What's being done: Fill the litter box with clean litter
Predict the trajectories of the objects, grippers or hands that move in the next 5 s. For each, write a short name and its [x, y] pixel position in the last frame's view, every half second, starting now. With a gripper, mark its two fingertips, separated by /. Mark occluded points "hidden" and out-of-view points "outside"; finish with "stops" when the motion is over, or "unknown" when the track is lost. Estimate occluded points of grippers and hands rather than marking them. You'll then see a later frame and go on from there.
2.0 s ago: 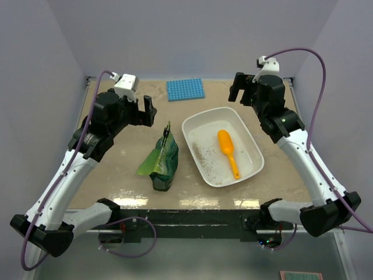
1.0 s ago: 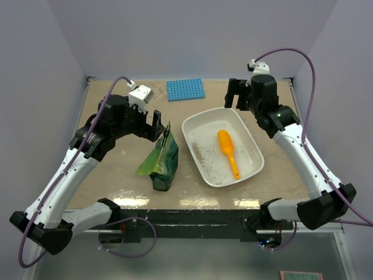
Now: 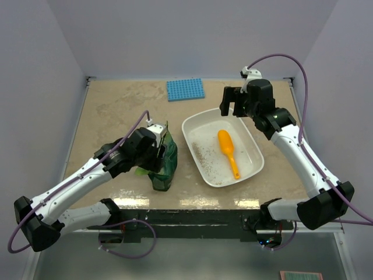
green litter bag: [162, 159] [162, 162] [170, 165] [174, 162] [177, 156] [177, 156] [177, 154] stops
black bag clip: [164, 138] hidden [188, 151] [186, 146] [186, 142] [186, 145] [186, 145] [185, 144] [188, 140] [188, 140] [216, 126]
orange plastic scoop: [228, 152] [228, 152] [228, 152] [229, 152] [242, 151] stops
robot's left gripper: [150, 159]/[162, 164] [161, 160]/[161, 160] [163, 156]/[163, 156] [163, 148]/[163, 148] [170, 136]/[170, 141] [167, 114]/[171, 138] [143, 111]/[162, 126] [138, 117]/[157, 130] [138, 117]/[157, 130] [136, 118]/[156, 130] [130, 117]/[152, 126]
robot's right gripper: [221, 106]/[243, 105] [221, 109]/[242, 108] [220, 110]/[240, 108] [207, 126]/[223, 117] [189, 144]/[199, 125] [188, 148]/[197, 128] [184, 156]/[191, 138] [189, 151]/[194, 142] [193, 143]/[193, 143] [198, 134]/[198, 133] [199, 149]/[200, 149]

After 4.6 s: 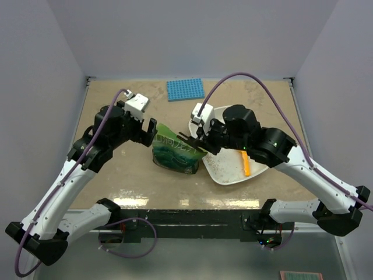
black bag clip: [188, 140] [224, 123] [254, 108] hidden [274, 128] [274, 129] hidden hidden hidden hidden hidden
robot's left gripper: [136, 119]/[156, 130] [131, 117]/[153, 125] [137, 119]/[157, 128] [148, 131]/[165, 141] [148, 131]/[165, 141] [147, 133]/[165, 143] [145, 128]/[163, 138] [145, 120]/[163, 125] [151, 133]/[160, 130] [156, 134]/[162, 131] [162, 134]/[165, 133]
robot's right gripper: [195, 141]/[196, 140] [206, 140]/[206, 139] [261, 110]/[262, 110] [279, 119]/[279, 119] [276, 123]/[281, 127] [272, 106]/[284, 113] [233, 89]/[249, 91] [232, 112]/[249, 111] [236, 123]/[252, 121] [235, 127]/[251, 125] [234, 130]/[250, 127]

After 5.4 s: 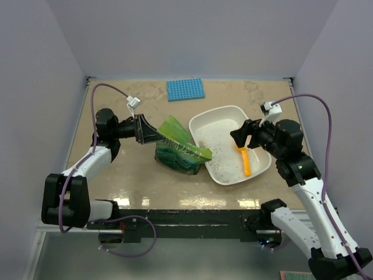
robot's left gripper: [165, 135]/[165, 138] [167, 140]/[167, 139] [167, 142]/[167, 142] [166, 146]/[166, 146] [166, 147]/[166, 147] [166, 148]/[166, 148] [166, 136]/[169, 138] [164, 134]/[169, 143] [152, 126]/[164, 133] [125, 120]/[143, 123] [120, 122]/[140, 124]
robot's right gripper: [232, 132]/[246, 128] [225, 135]/[238, 131] [211, 138]/[221, 135] [199, 139]/[205, 138] [189, 145]/[192, 143] [186, 143]/[186, 143] [183, 138]/[184, 138] [182, 140]/[182, 140] [173, 144]/[173, 144] [174, 138]/[175, 138] [176, 131]/[176, 131]

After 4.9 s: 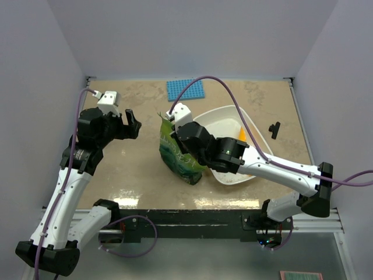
green litter bag: [180, 152] [176, 150] [167, 145] [167, 145] [172, 150] [173, 152] stops
robot's right gripper: [179, 133]/[179, 133] [174, 130]/[174, 130] [161, 120]/[161, 119] [164, 127]/[164, 127] [168, 130]/[168, 129] [178, 120]/[186, 109] [186, 138]/[186, 138] [183, 140]/[183, 140] [184, 145]/[184, 145] [180, 150]/[184, 144] [177, 159]/[184, 144]

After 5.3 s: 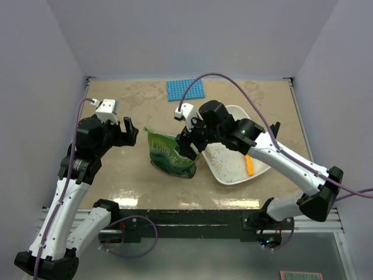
orange plastic scoop: [245, 150] [245, 150] [245, 150] [245, 150] [243, 150] [237, 144] [222, 134] [209, 106] [196, 124] hidden hidden
robot's left gripper: [118, 127]/[137, 130] [120, 128]/[139, 131] [130, 137]/[147, 140] [131, 136]/[147, 140] [131, 136]/[147, 140] [130, 136]/[147, 140] [135, 135]/[151, 140] [137, 113]/[152, 119] [139, 113]/[153, 117] [146, 121]/[158, 123] [150, 127]/[160, 129]
robot's right gripper: [180, 152]/[189, 136] [221, 118]/[240, 114] [239, 135]/[254, 136] [236, 140]/[248, 141] [238, 142]/[238, 142] [232, 134]/[232, 134] [222, 124]/[222, 124] [203, 106]/[203, 106] [187, 127]/[187, 127] [182, 140]/[182, 140] [168, 145]/[168, 145]

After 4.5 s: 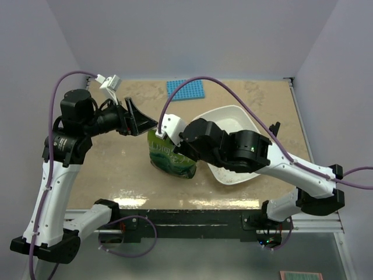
orange plastic scoop: hidden hidden [176, 139] [174, 140] [174, 141] [177, 142] [181, 146] [181, 145] [181, 146] [178, 146] [196, 140]
robot's left gripper: [146, 121]/[157, 123] [150, 126]/[160, 129] [155, 131]/[158, 132] [155, 132]/[155, 133] [152, 131]/[153, 131] [157, 132]/[157, 132] [157, 133]/[158, 133] [158, 131]/[158, 132] [158, 132]/[158, 133] [159, 132]/[162, 140] [142, 110]/[157, 123]
robot's right gripper: [182, 140]/[182, 140] [169, 145]/[169, 145] [165, 145]/[165, 145] [163, 152]/[171, 136] [199, 135]/[217, 120] [198, 153]/[211, 143] [210, 151]/[219, 141] [200, 158]/[206, 149] [201, 157]/[204, 152] [201, 156]/[203, 152] [217, 146]/[221, 143]

